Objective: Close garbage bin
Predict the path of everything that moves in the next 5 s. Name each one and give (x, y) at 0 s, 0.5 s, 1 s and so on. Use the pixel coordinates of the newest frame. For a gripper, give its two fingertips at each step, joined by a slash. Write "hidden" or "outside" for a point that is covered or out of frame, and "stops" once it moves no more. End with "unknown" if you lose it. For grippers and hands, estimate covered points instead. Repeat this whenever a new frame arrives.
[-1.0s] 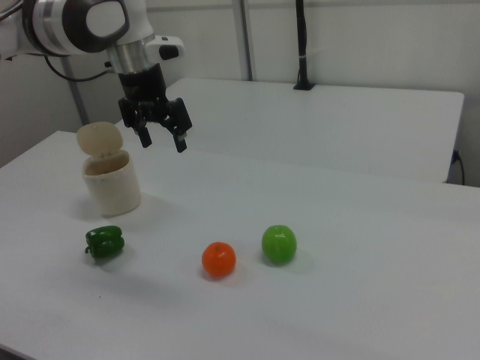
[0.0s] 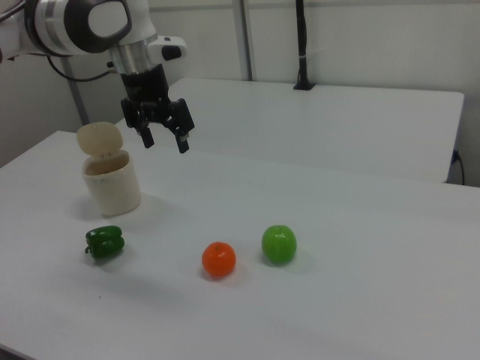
cream garbage bin lid: (100, 139) (100, 139) (100, 139) (100, 139) (100, 139) (100, 139) (100, 139) (100, 139) (101, 142) (102, 148) (104, 153)
gripper: (183, 150)/(152, 146) (179, 153)/(158, 151) (169, 154)/(169, 154) (168, 150)/(167, 150) (141, 118)/(140, 118) (119, 107)/(119, 107) (103, 109)/(103, 109) (95, 113)/(95, 113) (96, 126)/(95, 126) (98, 137)/(98, 137) (109, 147)/(109, 147)

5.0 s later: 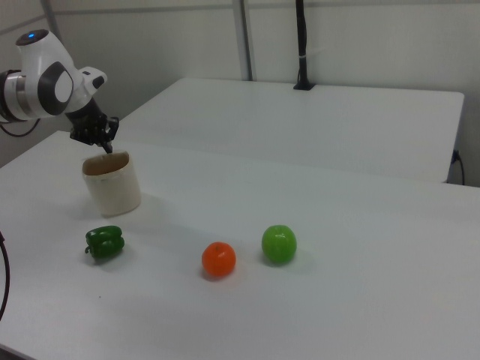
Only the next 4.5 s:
gripper: (110, 149)/(110, 149) (111, 160)/(110, 160) (109, 167)/(109, 167) (110, 169)/(109, 169) (110, 169)/(109, 169) (110, 164)/(109, 164) (122, 150)/(121, 150) (152, 154)/(151, 154) (171, 152)/(155, 150) (187, 151)/(154, 147)

